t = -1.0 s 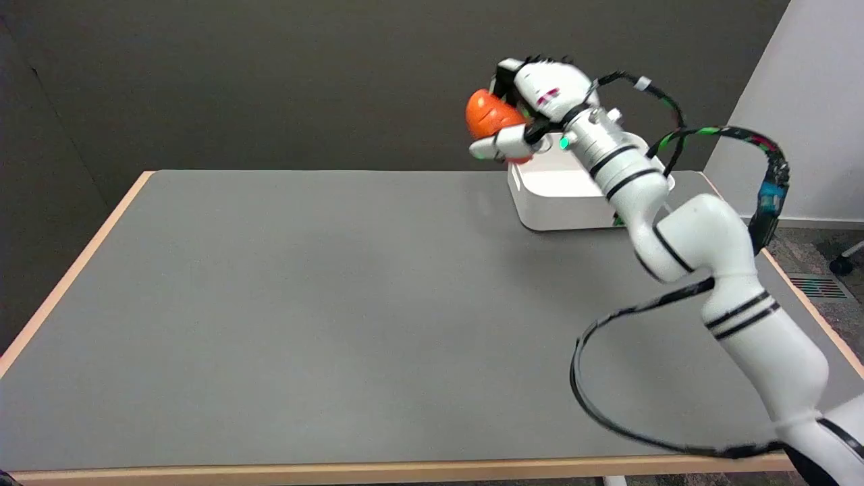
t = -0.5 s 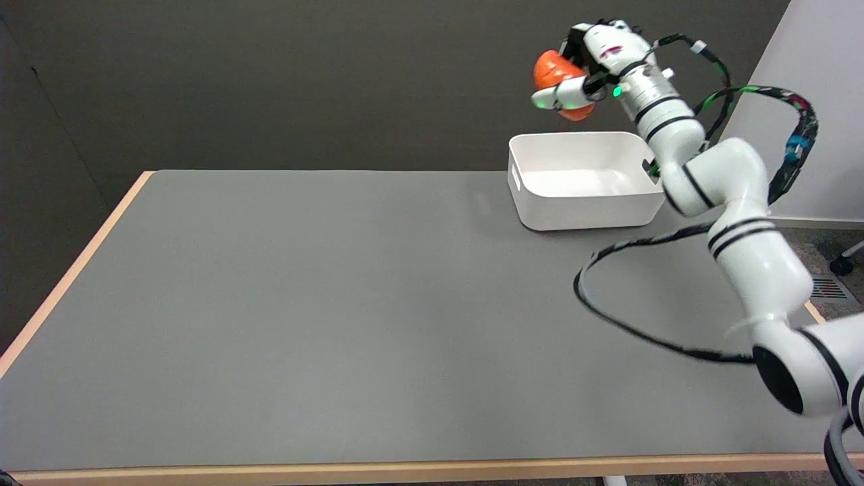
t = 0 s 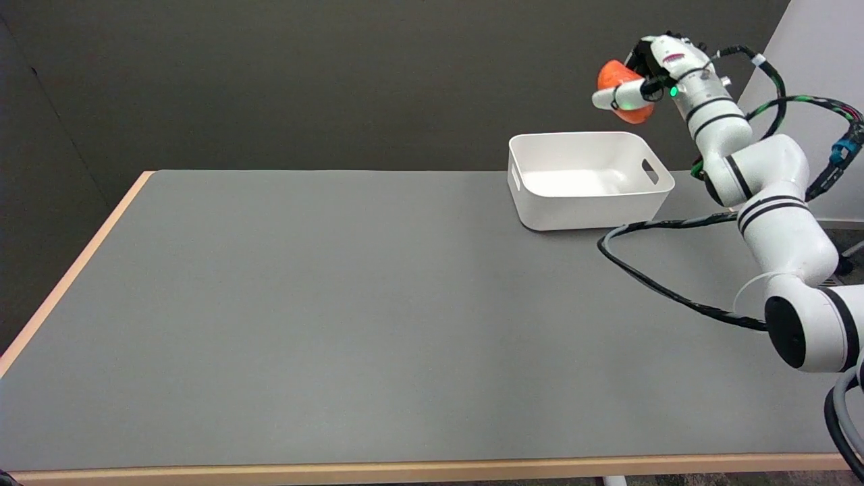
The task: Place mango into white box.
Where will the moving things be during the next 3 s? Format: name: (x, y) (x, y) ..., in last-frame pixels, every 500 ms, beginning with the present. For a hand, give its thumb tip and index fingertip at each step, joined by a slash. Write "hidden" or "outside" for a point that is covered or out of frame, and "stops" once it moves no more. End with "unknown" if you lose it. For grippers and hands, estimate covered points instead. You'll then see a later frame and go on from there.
orange mango: (626, 92) (617, 134) (603, 155) (577, 174) stops
white five-fingered robot hand: (595, 100)/(626, 66) (591, 142)/(616, 111) (579, 163)/(602, 132) (570, 155)/(599, 114) (580, 150)/(607, 109) (618, 133)/(626, 103) (689, 159)/(693, 128)

